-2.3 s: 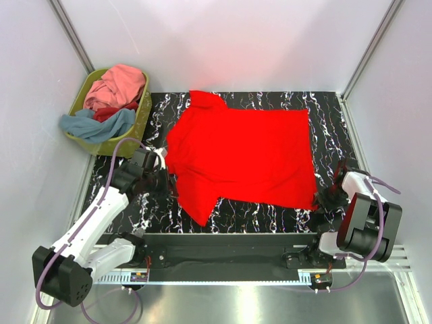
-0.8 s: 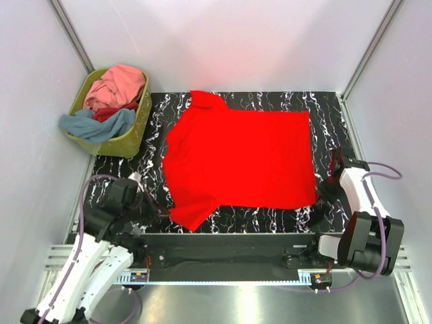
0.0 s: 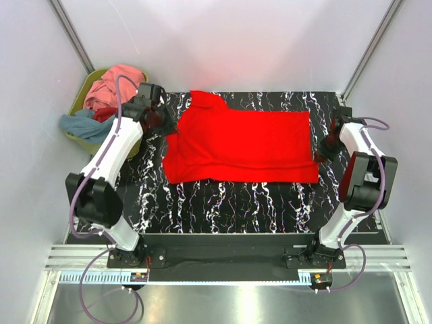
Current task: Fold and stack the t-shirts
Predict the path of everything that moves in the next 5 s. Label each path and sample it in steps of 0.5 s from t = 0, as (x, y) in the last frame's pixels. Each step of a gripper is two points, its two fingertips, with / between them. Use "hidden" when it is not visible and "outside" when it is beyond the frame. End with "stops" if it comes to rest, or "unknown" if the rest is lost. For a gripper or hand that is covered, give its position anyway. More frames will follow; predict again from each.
left gripper: (178, 133)/(180, 131) (182, 122)/(184, 120) (184, 119)/(186, 117) (185, 116)/(187, 114) (183, 117)/(188, 115) (171, 142)/(182, 138) (163, 174)/(174, 169) (165, 174)/(172, 170) (167, 173)/(170, 170) (165, 175)/(168, 173) (176, 166)/(181, 163)
right gripper: (314, 160)/(316, 162) (312, 154)/(314, 156) (311, 153)/(313, 155) (311, 151)/(313, 153) (310, 146)/(315, 153) (306, 150)/(316, 164) (301, 169)/(314, 182) (305, 171)/(316, 182) (304, 170)/(315, 181) (313, 177)/(316, 181) (303, 168)/(310, 176)

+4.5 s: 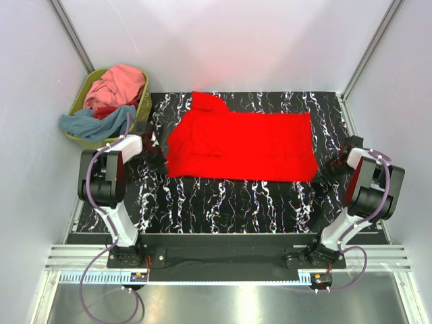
red t-shirt: (238, 143) (238, 149) (238, 155) stops
left gripper: (165, 175)/(167, 173) (176, 166)/(182, 162) (187, 157)/(197, 152) (188, 154)/(199, 149) (189, 152)/(199, 146) (193, 147)/(199, 144) (201, 140)/(204, 138) (210, 133)/(213, 131) (215, 130)/(218, 128) (208, 132)/(215, 129) (181, 153)/(192, 148)
right gripper: (313, 178)/(316, 181) (302, 168)/(310, 176) (292, 158)/(304, 170) (285, 158)/(297, 170) (282, 159)/(294, 170) (280, 159)/(293, 169) (274, 153)/(286, 163) (265, 143)/(276, 154) (262, 142)/(272, 154) (262, 143)/(272, 155) (253, 140)/(264, 151)

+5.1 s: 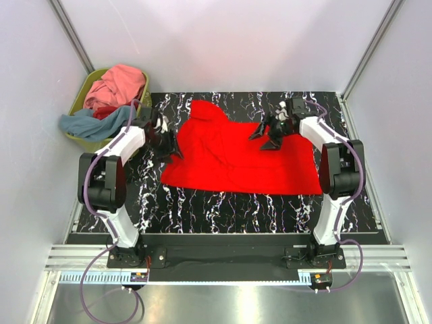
left gripper: (171, 163)/(183, 158) (164, 170)/(177, 167) (161, 176)/(171, 175) (162, 180)/(166, 179) (160, 185)/(163, 183) (158, 186)/(163, 183) (155, 182)/(166, 177) (157, 186)/(166, 182) (158, 189)/(166, 186) stops
right gripper: (249, 138)/(260, 149) (280, 151)/(291, 161) (299, 159)/(308, 169) (300, 161)/(305, 171) (306, 172)/(311, 179) (289, 166)/(297, 172) (236, 136)/(252, 141) (216, 143)/(229, 145) (204, 150)/(213, 149) (207, 149)/(214, 149) (214, 148)/(218, 149)

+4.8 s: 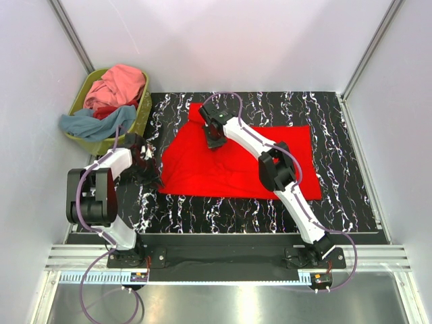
left gripper: (159, 190)/(164, 186) (159, 190)/(164, 187) (159, 190)/(163, 188) (159, 181)/(166, 178) (171, 168)/(181, 164) (174, 166)/(184, 161) (170, 166)/(179, 161) (169, 167)/(176, 164) (172, 169)/(177, 167) (171, 167)/(174, 165) (168, 166)/(171, 164)
right gripper: (209, 148)/(214, 149) (222, 147)/(227, 147) (232, 145)/(237, 146) (239, 148)/(249, 148) (264, 159)/(280, 161) (285, 168)/(298, 173) (291, 171)/(301, 176) (290, 171)/(300, 176) stops

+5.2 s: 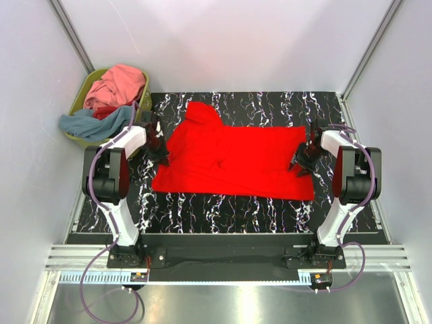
left gripper: (167, 166)/(169, 164) (161, 167)/(167, 165) (159, 180)/(168, 179) (161, 184)/(167, 183) (161, 186)/(164, 185) (159, 187)/(163, 186) (156, 179)/(166, 174) (178, 143)/(189, 139) (193, 137)/(204, 134) (197, 134)/(204, 131) (199, 132)/(205, 129)
right gripper: (288, 171)/(298, 176) (276, 157)/(292, 165) (221, 152)/(233, 155) (217, 162)/(223, 164) (219, 164)/(222, 166) (222, 163)/(224, 165) (225, 159)/(234, 160) (231, 139)/(240, 143) (229, 143)/(238, 147) stops

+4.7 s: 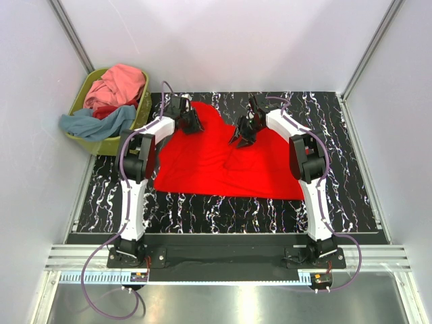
left gripper: (198, 133)/(204, 130) (200, 132)/(205, 129) (199, 130)/(206, 127) (191, 130)/(200, 126) (180, 129)/(189, 124) (179, 120)/(189, 113) (183, 105)/(190, 98) (184, 115)/(191, 107) (188, 116)/(194, 110) (190, 114)/(194, 110) (190, 106)/(193, 103)
right gripper: (229, 144)/(238, 147) (228, 144)/(237, 148) (233, 143)/(242, 148) (252, 142)/(261, 149) (277, 139)/(286, 148) (285, 131)/(296, 141) (294, 121)/(305, 131) (302, 120)/(314, 133) (303, 122)/(314, 133) (306, 124)/(313, 131) (308, 123)/(311, 127)

